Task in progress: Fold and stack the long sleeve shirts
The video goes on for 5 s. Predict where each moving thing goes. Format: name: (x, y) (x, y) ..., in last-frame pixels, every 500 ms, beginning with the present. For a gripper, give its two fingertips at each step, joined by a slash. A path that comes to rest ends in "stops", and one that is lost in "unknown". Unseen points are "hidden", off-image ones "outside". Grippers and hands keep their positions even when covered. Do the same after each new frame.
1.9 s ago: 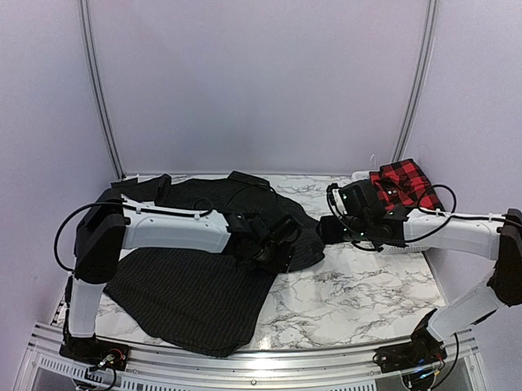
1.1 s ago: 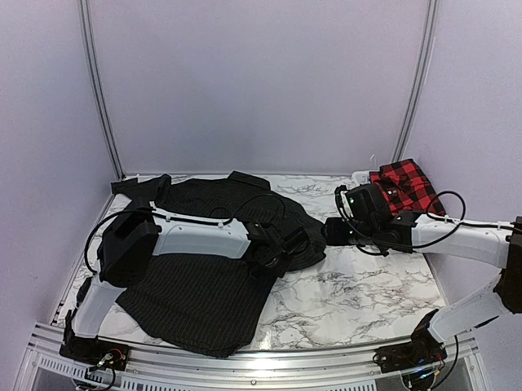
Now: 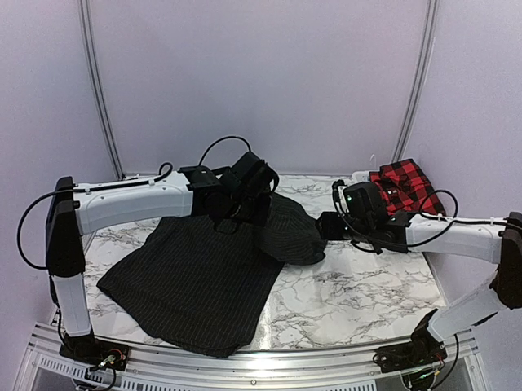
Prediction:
black pinstriped long sleeve shirt: (209, 257) (208, 257) (209, 257) (209, 257) (209, 257) (210, 257) (214, 252) (219, 246) stops
robot's left gripper: (258, 209)/(258, 209) (228, 176)/(228, 176) (261, 186)/(261, 186) (273, 186)/(273, 186) (236, 209)/(256, 207) (200, 256)/(221, 255) (210, 252)/(231, 252) (237, 262)/(259, 268) (264, 309)/(278, 320) (259, 316)/(272, 328) (262, 323)/(268, 328)
robot's right gripper: (317, 223)/(332, 223) (312, 221)/(327, 220) (269, 206)/(284, 198) (263, 202)/(272, 197) (280, 195)/(280, 195) (290, 218)/(290, 218) (303, 208)/(303, 208) (307, 193)/(307, 193) (314, 155)/(314, 155) (317, 144)/(317, 144) (315, 143)/(315, 143)

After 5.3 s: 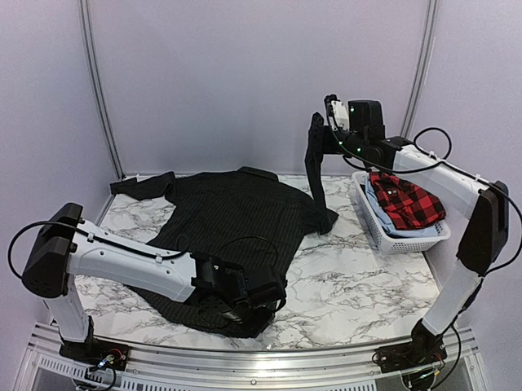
black pinstriped long sleeve shirt: (222, 243) (220, 228) (210, 226) (208, 225) (208, 227) (206, 230) (204, 238) (203, 241) (219, 247) (234, 247) (237, 246)
robot's left gripper: (260, 322)/(260, 322) (211, 283)/(211, 283) (183, 292)/(183, 292) (183, 295)/(183, 295) (181, 310)/(181, 310) (175, 313)/(184, 313) (173, 283)/(191, 282) (180, 289)/(195, 290) (221, 305)/(232, 308) (250, 294)/(263, 297) (243, 202)/(262, 203)
robot's right gripper: (312, 137)/(312, 137) (290, 98)/(290, 98) (242, 108)/(242, 108) (250, 91)/(250, 91) (250, 91)/(250, 91) (245, 113)/(245, 113) (252, 166)/(252, 166) (255, 191)/(255, 191) (262, 228)/(262, 228) (295, 225)/(295, 225) (260, 197)/(260, 197)

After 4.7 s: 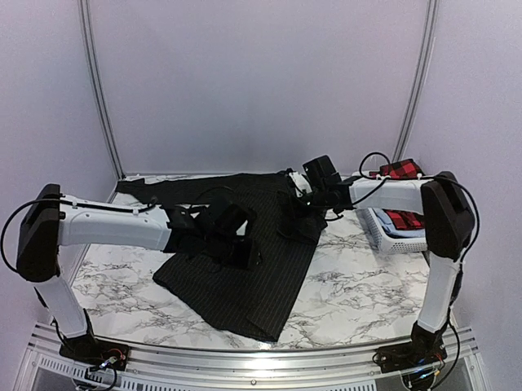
black pinstriped long sleeve shirt: (237, 246) (237, 246) (237, 246) (237, 246) (237, 246) (237, 246) (237, 246) (235, 257) (240, 261) stops
robot's left gripper: (247, 260)/(263, 262) (244, 199)/(263, 201) (246, 202)/(262, 205) (233, 190)/(250, 194) (250, 195)/(261, 200) (247, 205)/(247, 205) (222, 240)/(222, 240) (215, 264)/(215, 264) (225, 225)/(225, 225) (214, 164)/(214, 164) (215, 155)/(215, 155)
robot's right gripper: (283, 213)/(283, 213) (259, 199)/(259, 199) (260, 206)/(260, 206) (261, 212)/(261, 212) (261, 217)/(262, 216) (265, 216)/(275, 211) (294, 208)/(301, 208) (294, 210)/(300, 210) (294, 209)/(306, 207) (274, 268)/(286, 265) (279, 330)/(290, 327)

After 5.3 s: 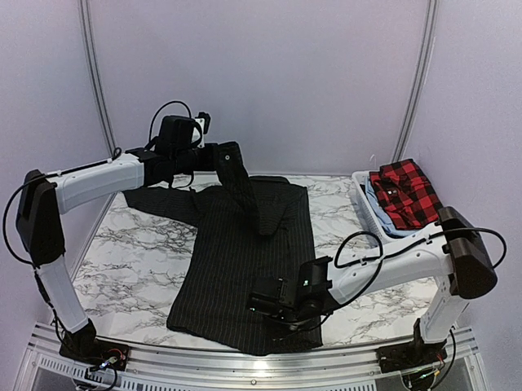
black pinstriped long sleeve shirt: (240, 257) (240, 257) (238, 255) (237, 253) (235, 252) (232, 251) stops
robot's left gripper: (217, 154)/(217, 154) (216, 143)/(216, 143) (218, 124)/(218, 124) (210, 110)/(210, 110) (203, 96)/(203, 96) (198, 94)/(198, 94) (193, 94)/(193, 94) (194, 97)/(194, 97) (196, 103)/(196, 103) (195, 100)/(195, 100) (189, 91)/(189, 91)
robot's right gripper: (276, 330)/(286, 327) (285, 329)/(285, 329) (276, 325)/(276, 325) (274, 325)/(274, 325) (271, 326)/(271, 326) (266, 327)/(266, 327) (259, 327)/(259, 327) (252, 329)/(252, 329) (252, 335)/(252, 335) stops

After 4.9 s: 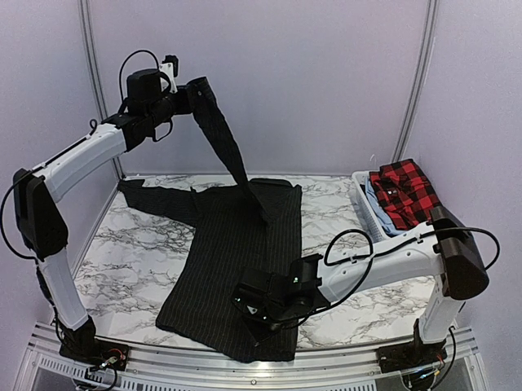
black pinstriped long sleeve shirt: (228, 252) (229, 252) (229, 254) (229, 255) (231, 257) (232, 260) (233, 262) stops
robot's left gripper: (189, 91)/(189, 91) (186, 92)/(186, 92) (188, 106)/(188, 106) (195, 115)/(195, 115) (213, 120)/(213, 120) (230, 147)/(230, 147) (240, 172)/(240, 172) (241, 177)/(241, 177) (243, 180)/(243, 180) (251, 197)/(251, 197) (277, 264)/(277, 264)
robot's right gripper: (251, 335)/(251, 335) (247, 333)/(247, 333) (237, 332)/(249, 326) (277, 231)/(284, 232) (293, 203)/(293, 203) (289, 200)/(289, 200) (294, 194)/(297, 196) (288, 268)/(290, 268) (282, 336)/(283, 335) (282, 339)/(285, 337) (308, 258)/(317, 259)

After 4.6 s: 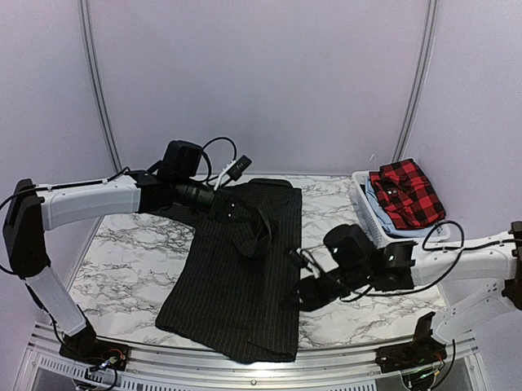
robot's left gripper: (259, 219)/(259, 219) (279, 278)/(279, 278) (284, 299)/(284, 299) (280, 306)/(282, 313) (251, 271)/(262, 274) (242, 261)/(255, 260) (243, 258)/(255, 255) (247, 255)/(256, 253) (253, 253)/(255, 252) (251, 245)/(251, 245) (245, 236)/(246, 235)
robot's right gripper: (281, 306)/(286, 304) (310, 258)/(319, 259) (309, 260)/(319, 261) (309, 262)/(319, 263) (303, 274)/(313, 273) (273, 317)/(283, 311) (270, 340)/(280, 332) (271, 334)/(277, 330) (273, 332)/(274, 332) (265, 323)/(265, 323) (252, 326)/(263, 318)

